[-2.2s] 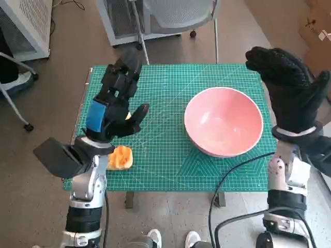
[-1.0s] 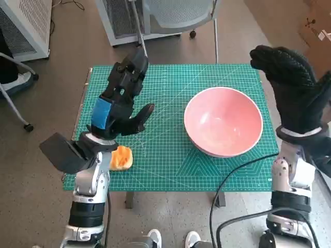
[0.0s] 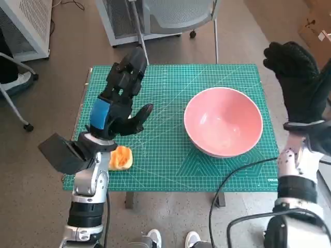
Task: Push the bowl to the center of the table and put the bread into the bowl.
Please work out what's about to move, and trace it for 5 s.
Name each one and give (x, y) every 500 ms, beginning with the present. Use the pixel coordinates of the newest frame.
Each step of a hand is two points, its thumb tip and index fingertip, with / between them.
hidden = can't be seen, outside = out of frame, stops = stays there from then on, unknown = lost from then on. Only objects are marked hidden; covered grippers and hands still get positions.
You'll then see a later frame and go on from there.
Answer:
pink bowl: (223, 122) (223, 122) (223, 122) (223, 123) (221, 123) (220, 124) (209, 125) (196, 127) (186, 128) (183, 129) (180, 129)
left robot hand: (151, 105)/(141, 50) (148, 105)/(136, 48) (144, 105)/(130, 49) (140, 107)/(123, 52) (137, 111)/(118, 55) (134, 115)/(113, 58) (130, 117)/(108, 62) (127, 120)/(103, 65) (125, 121)/(99, 67) (124, 119)/(98, 65) (124, 117)/(97, 64)
right robot hand: (330, 59)/(269, 48) (330, 62)/(294, 51) (326, 71)/(294, 64) (318, 79)/(288, 75) (306, 83)/(278, 79) (295, 87)/(267, 83) (279, 85)/(252, 83) (262, 82)/(236, 81) (256, 75)/(229, 73) (267, 60)/(236, 56) (278, 46)/(243, 39)

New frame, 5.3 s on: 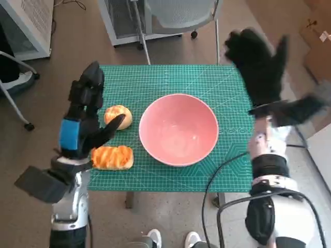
left robot hand: (124, 116)/(96, 63) (133, 110)/(109, 54) (135, 112)/(116, 52) (126, 124)/(118, 61) (111, 135)/(115, 80) (104, 151)/(115, 100) (102, 169)/(116, 120) (104, 182)/(118, 133) (110, 180)/(122, 136) (109, 175)/(121, 134) (108, 167)/(122, 132)
right robot hand: (285, 37)/(247, 29) (322, 46)/(263, 27) (330, 57)/(255, 33) (326, 54)/(250, 33) (319, 53)/(246, 33) (315, 53)/(243, 34) (313, 53)/(242, 35) (312, 52)/(241, 35) (313, 51)/(242, 34) stops

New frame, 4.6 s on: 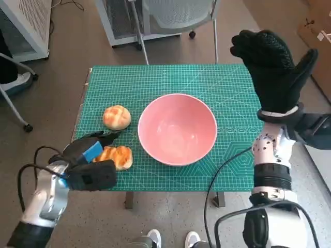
long striped bread: (111, 158) (115, 151) (117, 148) (117, 149) (117, 149) (122, 129) (145, 107) (171, 107) (176, 116) (180, 126) (178, 135)
left robot hand: (109, 174)/(120, 133) (108, 165)/(123, 131) (107, 162)/(125, 131) (107, 161)/(126, 131) (106, 161)/(126, 132) (110, 142)/(133, 110) (132, 119)/(156, 86) (158, 115)/(182, 86) (162, 119)/(186, 89) (165, 123)/(189, 91) (164, 122)/(185, 82)
right robot hand: (314, 51)/(242, 33) (315, 51)/(241, 33) (316, 51)/(241, 33) (316, 52)/(241, 33) (316, 52)/(241, 34) (314, 52)/(240, 36) (317, 52)/(242, 35) (324, 52)/(245, 34) (328, 56)/(247, 37) (330, 60)/(250, 40) (327, 61)/(247, 41)

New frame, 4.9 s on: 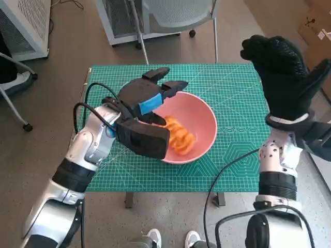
left robot hand: (165, 123)/(187, 83) (161, 119)/(178, 75) (149, 116)/(160, 72) (135, 115)/(140, 70) (120, 117)/(122, 73) (108, 134)/(116, 93) (109, 133)/(116, 95) (114, 133)/(118, 96) (122, 133)/(126, 95) (126, 132)/(132, 99) (125, 131)/(132, 103)
right robot hand: (327, 61)/(247, 41) (324, 61)/(245, 43) (321, 60)/(243, 44) (318, 60)/(241, 44) (316, 60)/(240, 44) (318, 59)/(240, 43) (317, 59)/(240, 42) (319, 58)/(241, 42) (321, 58)/(241, 41) (324, 58)/(243, 41) (329, 58)/(246, 41)

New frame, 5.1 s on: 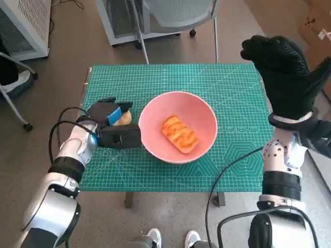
round bread bun: (118, 116) (116, 114) (114, 112) (117, 104) (128, 88) (164, 102) (174, 112) (177, 120) (178, 126) stops
left robot hand: (124, 130)/(132, 104) (121, 127)/(130, 104) (118, 123)/(128, 104) (120, 116)/(132, 97) (132, 102)/(144, 79) (164, 115)/(184, 94) (173, 125)/(195, 100) (174, 131)/(198, 102) (175, 136)/(200, 100) (173, 132)/(192, 84) (164, 109)/(167, 49)
right robot hand: (329, 58)/(247, 41) (329, 60)/(247, 42) (329, 61)/(246, 43) (329, 61)/(246, 44) (328, 61)/(245, 44) (323, 62)/(240, 46) (323, 65)/(241, 47) (325, 68)/(243, 48) (326, 70)/(245, 49) (325, 69)/(245, 49) (327, 66)/(246, 47)

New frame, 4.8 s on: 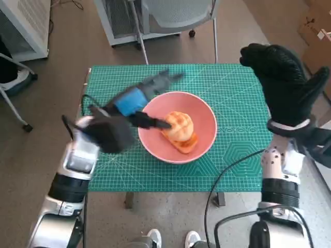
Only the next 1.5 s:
left robot hand: (170, 126)/(184, 75) (155, 84)/(142, 9) (152, 87)/(138, 11) (152, 90)/(138, 16)
right robot hand: (326, 68)/(245, 49) (328, 63)/(248, 43) (329, 61)/(249, 41) (328, 60)/(250, 41)

